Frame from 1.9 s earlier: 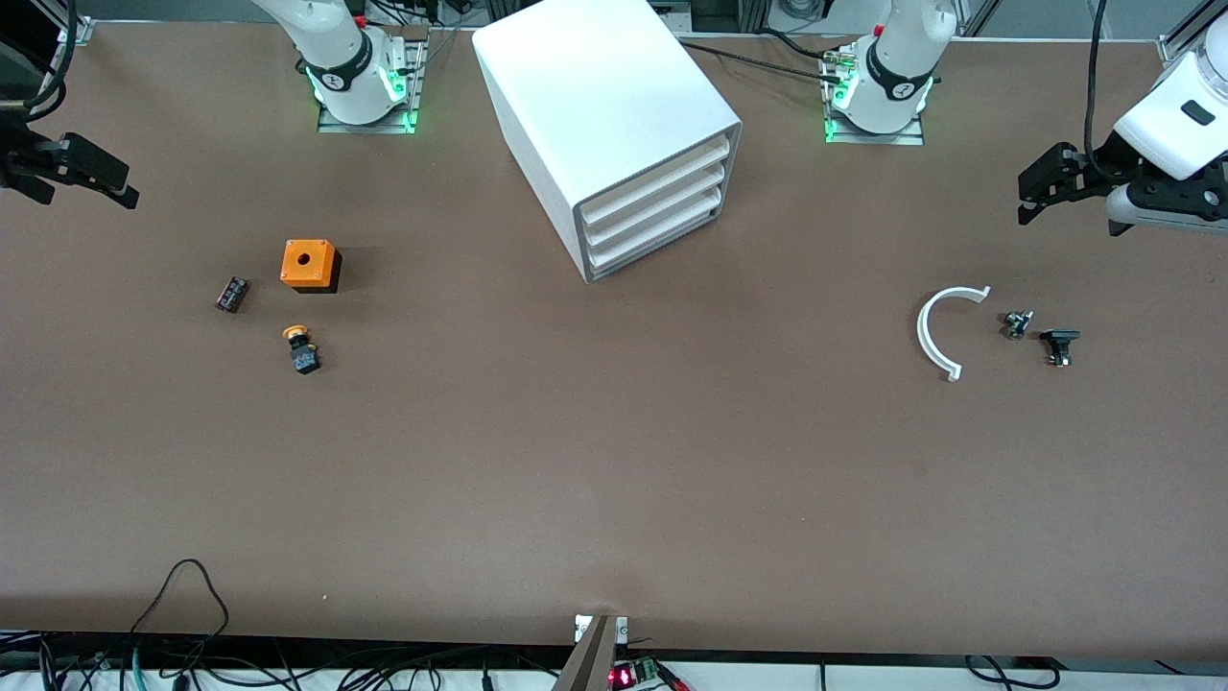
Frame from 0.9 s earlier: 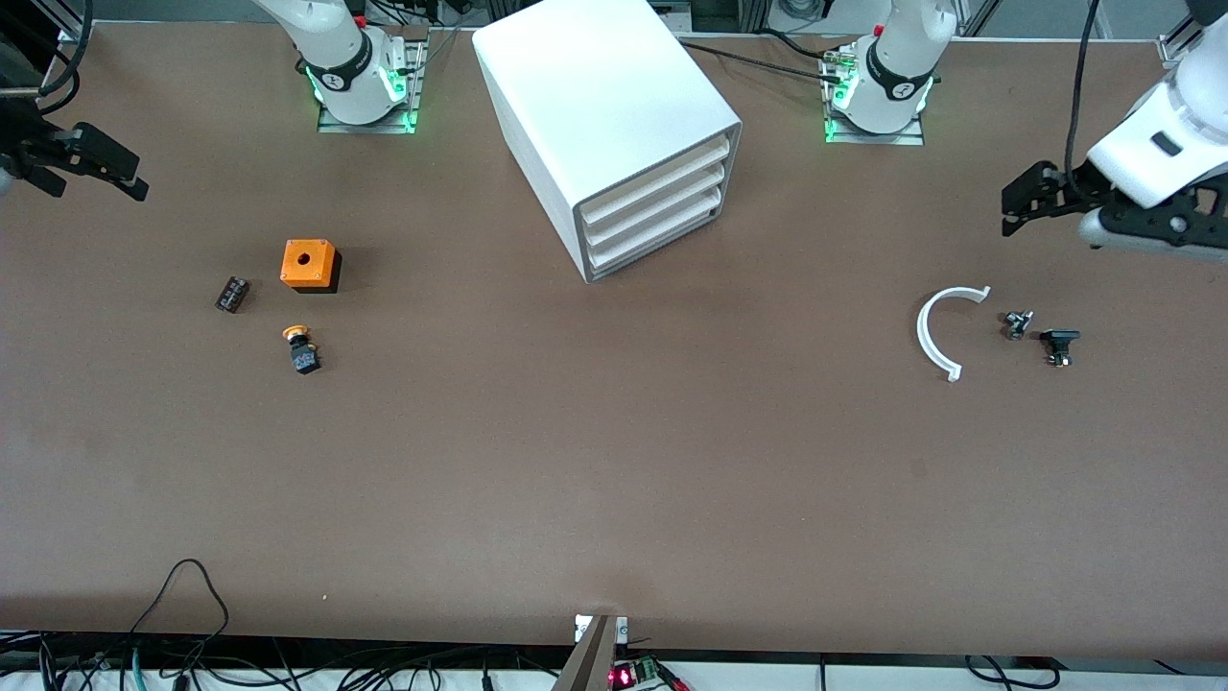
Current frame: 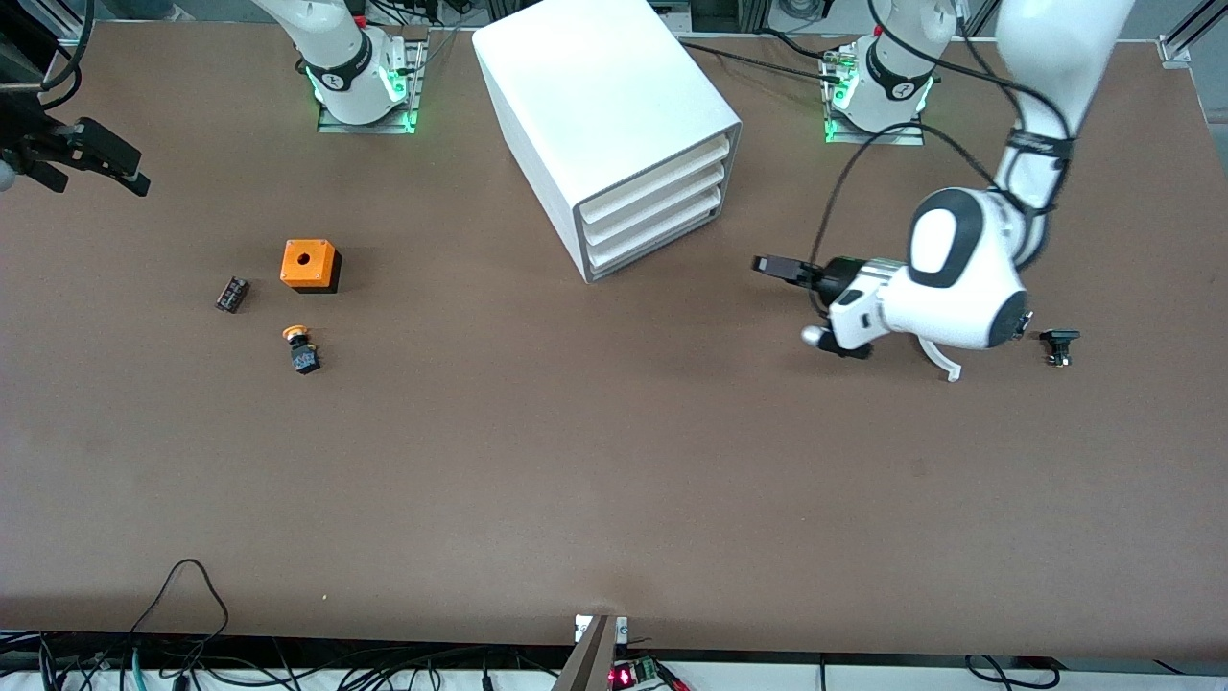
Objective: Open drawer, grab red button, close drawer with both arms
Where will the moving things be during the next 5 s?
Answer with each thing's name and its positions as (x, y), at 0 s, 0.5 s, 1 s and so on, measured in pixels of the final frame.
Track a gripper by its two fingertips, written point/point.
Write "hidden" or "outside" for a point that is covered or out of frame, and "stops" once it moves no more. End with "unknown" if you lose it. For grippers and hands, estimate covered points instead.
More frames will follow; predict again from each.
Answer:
white drawer: (624, 161) (624, 161) (624, 161) (664, 210) (682, 237) stops
robot's left gripper: (757, 264)/(793, 276) (678, 211)/(704, 223) (654, 191)/(672, 199) (707, 251)/(712, 253) (733, 298)/(749, 303) (851, 329)/(886, 346) (1027, 258)/(1093, 275) (1062, 235)/(1142, 232) stops
robot's right gripper: (67, 186)/(142, 190) (104, 216)/(176, 219) (171, 263)/(239, 260) (266, 265)/(331, 252) (313, 268)/(376, 247) (464, 271)/(521, 233) (593, 291)/(622, 231) (673, 294)/(683, 236) (680, 310)/(680, 256) (687, 304)/(682, 251) (688, 300)/(682, 252)

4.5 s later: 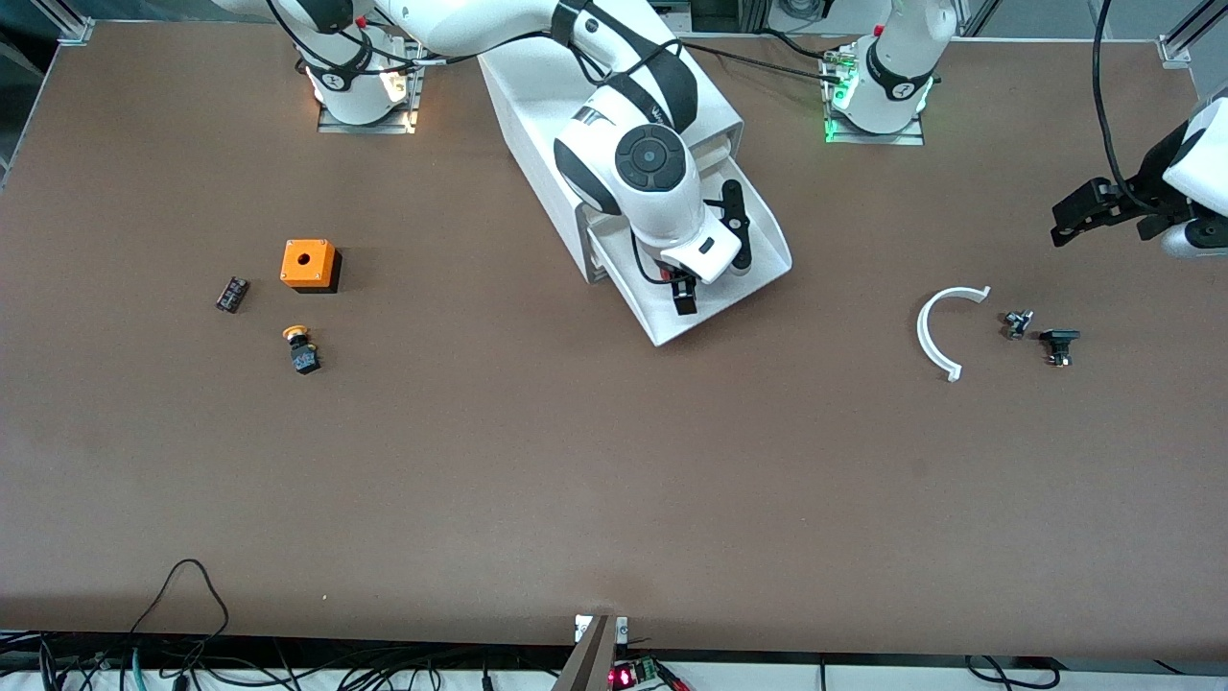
white drawer: (683, 244) (683, 244) (683, 244) (683, 244) (683, 244) (683, 244) (683, 244) (683, 244) (663, 216) (634, 178) (626, 167)
red push button: (685, 265) (685, 265) (686, 267) (688, 269) (644, 284) (585, 301) (509, 314) (434, 327) (396, 336) (385, 338) (382, 339)
robot's left gripper: (1058, 239)/(1137, 233) (1057, 240)/(1136, 234) (1057, 240)/(1136, 235) (1054, 240)/(1134, 235) (1051, 241)/(1130, 236) (984, 292)/(1057, 285) (826, 365)/(880, 345) (751, 359)/(797, 337) (701, 308)/(749, 295) (667, 258)/(716, 252) (663, 246)/(712, 241)
robot's right gripper: (687, 304)/(682, 251) (688, 300)/(682, 252) (686, 293)/(681, 260) (687, 286)/(684, 264) (682, 285)/(681, 262) (584, 326)/(594, 300) (493, 344)/(516, 327) (411, 345)/(438, 339) (368, 348)/(392, 347) (370, 344)/(392, 343) (352, 343)/(395, 342)

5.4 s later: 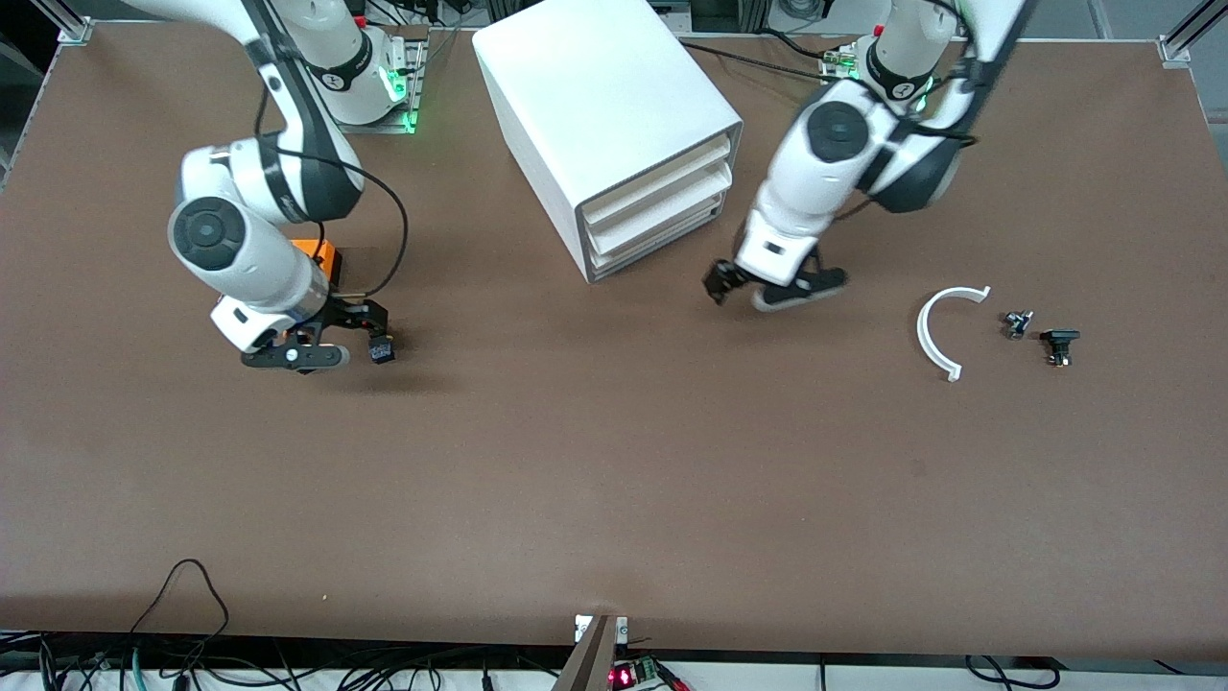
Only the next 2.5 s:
robot's left gripper: (716, 298)/(766, 285) (879, 319)/(944, 311) (1039, 247)/(1120, 247) (1033, 229)/(1112, 232) stops
robot's right gripper: (316, 331)/(373, 331) (252, 298)/(321, 300) (125, 276)/(197, 289) (45, 266)/(120, 279) (45, 225)/(124, 232) (46, 193)/(124, 199)

